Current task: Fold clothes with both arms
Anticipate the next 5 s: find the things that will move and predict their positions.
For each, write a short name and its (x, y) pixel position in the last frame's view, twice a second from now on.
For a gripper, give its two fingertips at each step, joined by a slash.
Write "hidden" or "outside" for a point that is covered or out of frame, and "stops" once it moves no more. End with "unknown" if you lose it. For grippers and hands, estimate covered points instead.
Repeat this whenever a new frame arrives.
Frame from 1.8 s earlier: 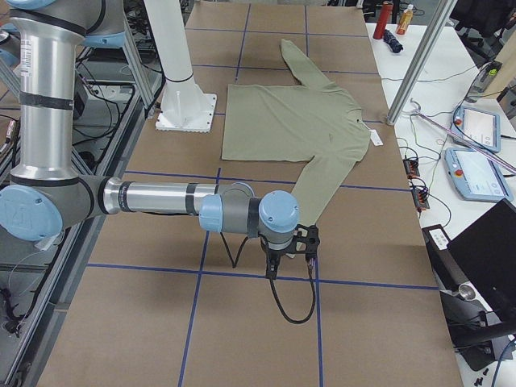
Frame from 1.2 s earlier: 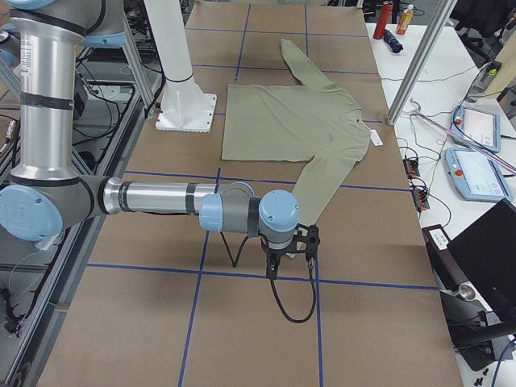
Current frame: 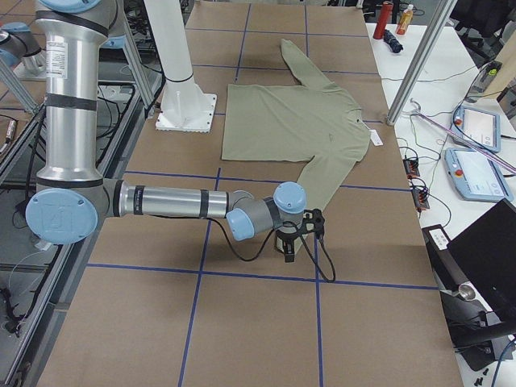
olive green long-sleeve shirt: (299, 133) (299, 133) (299, 133) (299, 133) (299, 133) (299, 133) (299, 132) (299, 131) (298, 127) (297, 123) (296, 120)
robot's right gripper: (285, 232)/(288, 256) (282, 232)/(284, 255) (282, 235)/(283, 257) (281, 234)/(283, 256) (279, 237)/(280, 258) (279, 246)/(280, 253) (282, 238)/(282, 240) (301, 194)/(302, 195) (322, 133)/(322, 135) (319, 93)/(320, 94) (303, 88)/(304, 89)

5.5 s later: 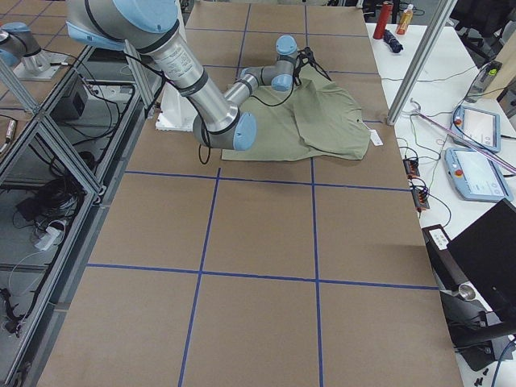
robot's left gripper: outside/(304, 3) outside/(304, 3) outside/(305, 3) (309, 0)/(307, 8) (295, 17)/(296, 23) (288, 32)/(292, 37) (285, 38)/(289, 43) (284, 39)/(288, 45) stops
robot's right gripper: (296, 81)/(297, 82) (294, 75)/(295, 76) (290, 64)/(295, 77) (296, 73)/(299, 88) (301, 95)/(303, 110) (306, 113)/(310, 129) (308, 126)/(312, 143) stops

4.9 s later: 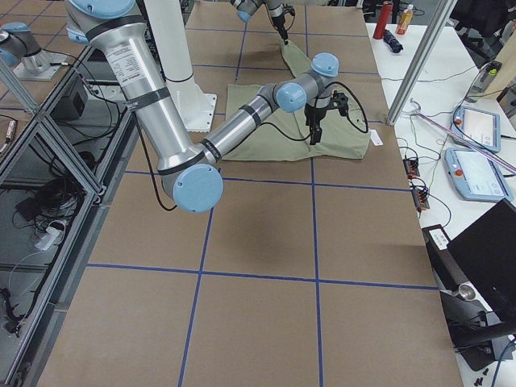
robot's left gripper: (284, 42)/(286, 45) (282, 41)/(282, 41) (287, 43)/(287, 43) (305, 51)/(305, 51) (325, 62)/(325, 62) (317, 90)/(317, 90) (313, 110)/(313, 110) (299, 126)/(302, 127) (295, 121)/(303, 125) (288, 93)/(294, 99) (278, 72)/(279, 80)
robot's right gripper: (308, 126)/(312, 144) (308, 127)/(312, 145) (301, 135)/(304, 154) (292, 155)/(296, 174) (289, 168)/(293, 188) (287, 177)/(290, 197) (287, 178)/(290, 199) (287, 178)/(291, 198) (287, 174)/(290, 194) (286, 162)/(287, 182) (267, 154)/(267, 173)

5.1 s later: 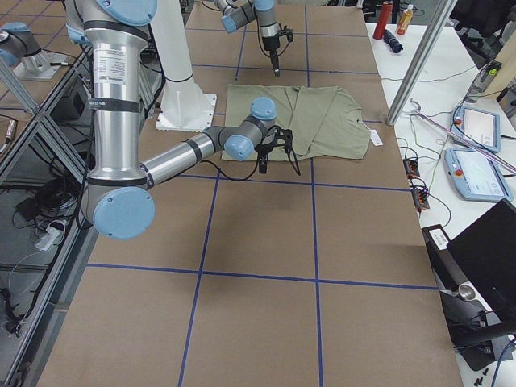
robot's left gripper: (276, 70)/(278, 77) (270, 57)/(270, 64) (269, 55)/(269, 62) (269, 55)/(269, 61) (268, 54)/(269, 60) (268, 54)/(269, 60) (268, 53)/(268, 60) (267, 54)/(268, 61) (246, 68)/(247, 76) (233, 79)/(235, 88) (233, 82)/(234, 90)
robot's right gripper: (264, 154)/(263, 172) (244, 149)/(243, 166) (231, 149)/(230, 165) (228, 151)/(227, 165) (227, 153)/(227, 164) (226, 154)/(226, 162) (226, 157)/(226, 160) (226, 154)/(226, 155) (229, 144)/(229, 144) (231, 141)/(231, 142) (232, 140)/(232, 140)

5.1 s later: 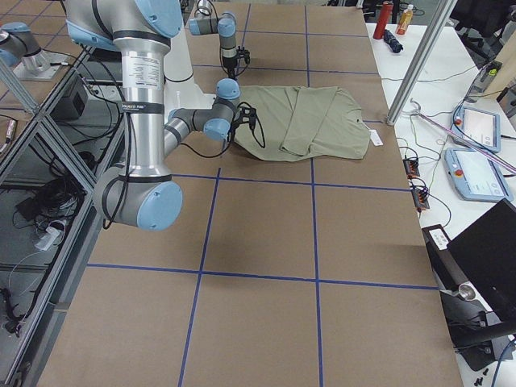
olive green long-sleeve shirt: (297, 123) (297, 123) (297, 122) (297, 122) (290, 121) (281, 120) (280, 121) (281, 123) (289, 122) (294, 122) (297, 122)
robot's left gripper: (232, 82)/(234, 91) (231, 85)/(232, 92) (231, 87)/(232, 91) (231, 88)/(231, 89) (228, 77)/(228, 77) (219, 71)/(219, 71) (211, 66)/(211, 66) (227, 63)/(227, 63) (261, 58)/(261, 58) (291, 62)/(291, 62) (306, 69)/(306, 70)
robot's right gripper: (233, 140)/(232, 140) (233, 140)/(233, 140) (233, 140)/(233, 140) (233, 139)/(233, 140) (228, 138)/(228, 139) (206, 135)/(206, 135) (194, 132)/(194, 132) (218, 127)/(218, 128) (260, 123)/(260, 124) (301, 125)/(301, 126) (328, 135)/(328, 135)

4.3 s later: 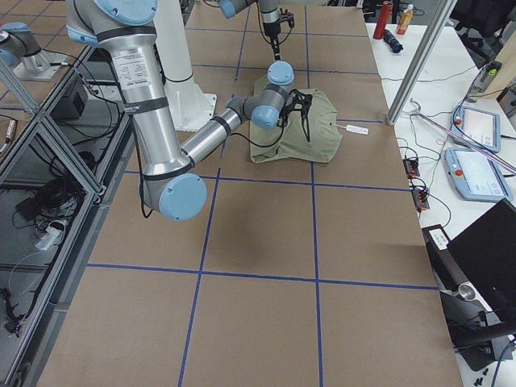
olive green long-sleeve shirt: (293, 122) (296, 122) (299, 122) (302, 123) stops
robot's left gripper: (277, 60)/(277, 60) (300, 67)/(301, 67) (309, 71)/(310, 71) (314, 75)/(314, 75) (317, 75)/(317, 75) (318, 75)/(318, 76) (320, 77)/(320, 78) (322, 74)/(324, 79) (321, 68)/(325, 78) (319, 63)/(323, 73) (318, 63)/(322, 72)
robot's right gripper: (284, 123)/(284, 123) (316, 130)/(316, 131) (333, 137)/(333, 138) (335, 139)/(335, 140) (337, 141)/(336, 142) (337, 144)/(337, 145) (338, 142)/(338, 142) (338, 139)/(335, 147) (321, 137)/(317, 154) (289, 144)/(286, 161) (279, 146)/(276, 163)

